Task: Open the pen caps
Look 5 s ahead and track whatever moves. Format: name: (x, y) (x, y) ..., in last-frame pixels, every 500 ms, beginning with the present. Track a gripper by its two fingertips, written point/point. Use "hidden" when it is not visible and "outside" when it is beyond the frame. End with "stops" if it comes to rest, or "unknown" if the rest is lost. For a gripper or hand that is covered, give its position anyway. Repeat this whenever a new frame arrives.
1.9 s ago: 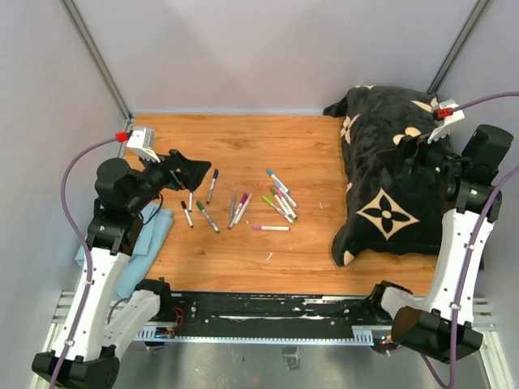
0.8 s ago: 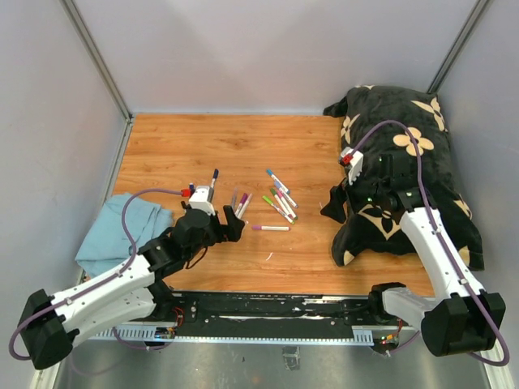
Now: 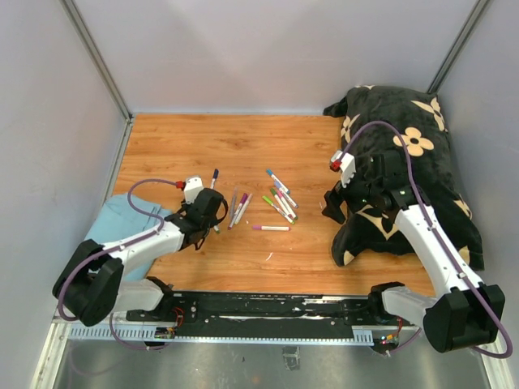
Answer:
white marker with dark green ends: (208, 217) (208, 217) (208, 217) (211, 219) (221, 217) (241, 209) (261, 202) (274, 199) (275, 203) (276, 208) (277, 212)
dark green cap: hidden hidden hidden hidden (219, 201) (239, 194) (259, 186) (272, 183) (270, 188) (269, 193) (268, 197)
robot's left gripper: (201, 216)/(210, 214) (201, 220)/(210, 218) (204, 220)/(208, 219) (204, 223)/(207, 222) (225, 220)/(227, 219) (256, 214)/(258, 214) (267, 203)/(269, 202) (276, 203)/(278, 203) (264, 207)/(278, 211) (245, 191)/(259, 196) (263, 186)/(276, 185)
robot's right gripper: (323, 212)/(339, 190) (322, 213)/(337, 191) (320, 214)/(335, 191) (307, 217)/(318, 197) (295, 219)/(302, 204) (285, 224)/(292, 212) (275, 223)/(279, 213) (274, 220)/(275, 217) (273, 216)/(274, 215) (279, 220)/(279, 218) (281, 224)/(281, 222)

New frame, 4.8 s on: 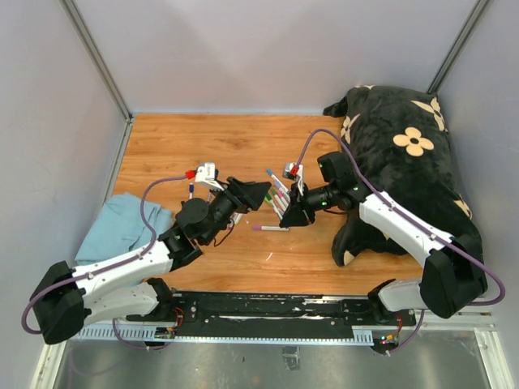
white marker with dark green ends: (277, 211) (277, 214) (278, 216) (279, 217) (279, 215) (279, 213) (278, 210) (283, 201) (301, 185) (314, 172) (318, 171)
robot's left gripper: (255, 183)/(269, 182) (267, 188)/(271, 188) (271, 195)/(273, 194) (272, 196)/(274, 196) (268, 196)/(274, 195) (270, 199)/(274, 198) (272, 197)/(273, 197) (246, 152)/(247, 151) (277, 142)/(278, 141) (292, 137)/(293, 136) (294, 148)/(295, 147)
robot's right gripper: (280, 224)/(280, 222) (282, 223)/(283, 221) (279, 226)/(280, 218) (273, 224)/(274, 222) (274, 222)/(275, 221) (275, 221)/(276, 220) (276, 221)/(276, 220) (276, 223)/(276, 222) (298, 195)/(299, 194) (313, 177)/(314, 177) (315, 177)/(318, 177)

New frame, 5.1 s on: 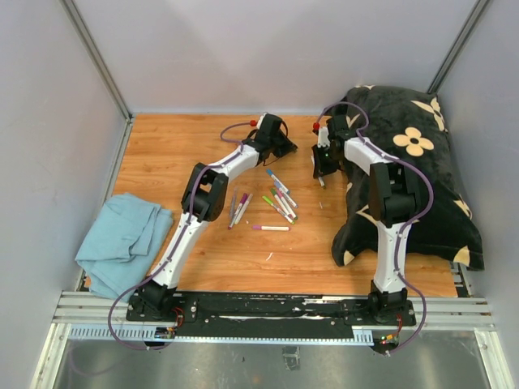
robot's left gripper: (294, 148)/(295, 147) (293, 150)/(297, 146) (292, 150)/(297, 146) (274, 145)/(283, 143) (227, 193)/(249, 199) (207, 207)/(227, 215) (205, 189)/(229, 198) (196, 200)/(222, 209) stops
robot's right gripper: (315, 177)/(317, 176) (314, 176)/(318, 176) (313, 177)/(319, 176) (320, 175)/(327, 172) (306, 174)/(322, 154) (288, 176)/(298, 155) (286, 180)/(297, 161) (282, 182)/(289, 173) (281, 183)/(286, 178) (284, 185)/(286, 183) (291, 183)/(294, 179)

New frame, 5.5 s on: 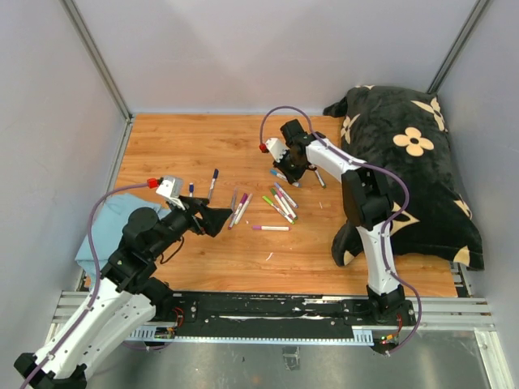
white marker with light blue ends: (285, 177) (279, 177) (273, 177) (268, 177) (266, 180) (268, 183) (271, 188) (272, 193) (287, 190) (300, 189) (311, 182)
light blue cap: (273, 172) (268, 168) (262, 165) (256, 161) (255, 164) (257, 166) (248, 147) (228, 109) hidden hidden hidden
robot's left gripper: (209, 200)/(231, 209) (243, 199)/(257, 204) (246, 170)/(257, 172) (255, 163)/(263, 163) (260, 161)/(261, 161) (265, 167)/(266, 167) (266, 164)/(267, 164) (234, 105)/(236, 105) (235, 160)/(236, 160) (235, 184)/(237, 184) (240, 190)/(241, 190)
robot's right gripper: (290, 182)/(291, 181) (289, 174)/(290, 174) (277, 179)/(277, 179) (272, 185)/(272, 184) (271, 187)/(271, 186) (271, 201)/(271, 187) (268, 193)/(268, 192) (267, 199)/(267, 198) (285, 194)/(286, 193) (306, 195)/(308, 194) (311, 183)/(313, 182)

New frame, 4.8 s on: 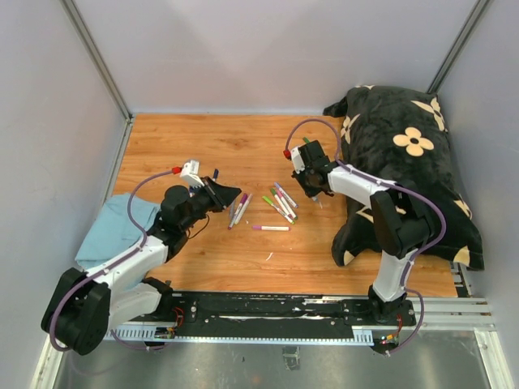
robot's left gripper: (238, 189)/(239, 189) (243, 192)/(244, 192) (243, 196)/(245, 196) (261, 182)/(262, 182) (290, 147)/(292, 146) (293, 153)/(295, 152) (294, 154)/(298, 152) (288, 151)/(296, 147) (265, 157)/(284, 158) (232, 201)/(247, 210) (217, 210)/(234, 218)
robot's right gripper: (309, 192)/(311, 191) (315, 183)/(318, 181) (314, 184)/(319, 181) (314, 171)/(324, 164) (329, 170)/(342, 159) (335, 178)/(347, 169) (335, 179)/(346, 169) (333, 181)/(344, 171) (325, 199)/(336, 181) (303, 200)/(314, 177) (291, 194)/(302, 179)

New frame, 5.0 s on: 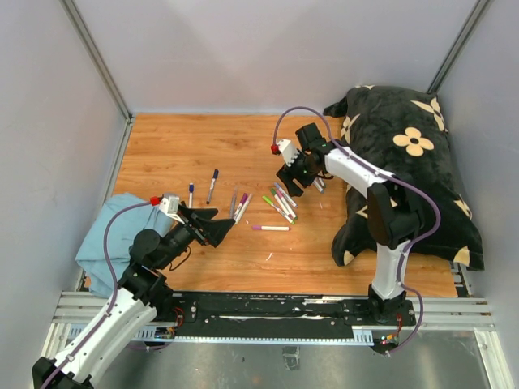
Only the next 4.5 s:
white marker with lavender cap: (286, 194) (286, 194) (288, 193) (289, 193) (291, 196) (282, 191) (273, 188) (270, 190) stops
robot's left gripper: (217, 210)/(233, 218) (218, 213)/(234, 220) (218, 216)/(233, 223) (220, 219)/(234, 224) (230, 221)/(241, 224) (243, 195)/(253, 195) (246, 177)/(254, 177) (259, 175)/(262, 175) stops
robot's right gripper: (291, 194)/(301, 180) (291, 201)/(296, 195) (295, 199)/(296, 197) (297, 199)/(299, 196) (299, 202)/(300, 201) (293, 192)/(293, 192) (280, 195)/(280, 194) (275, 199)/(275, 198) (273, 204)/(272, 198) (267, 204)/(267, 202)

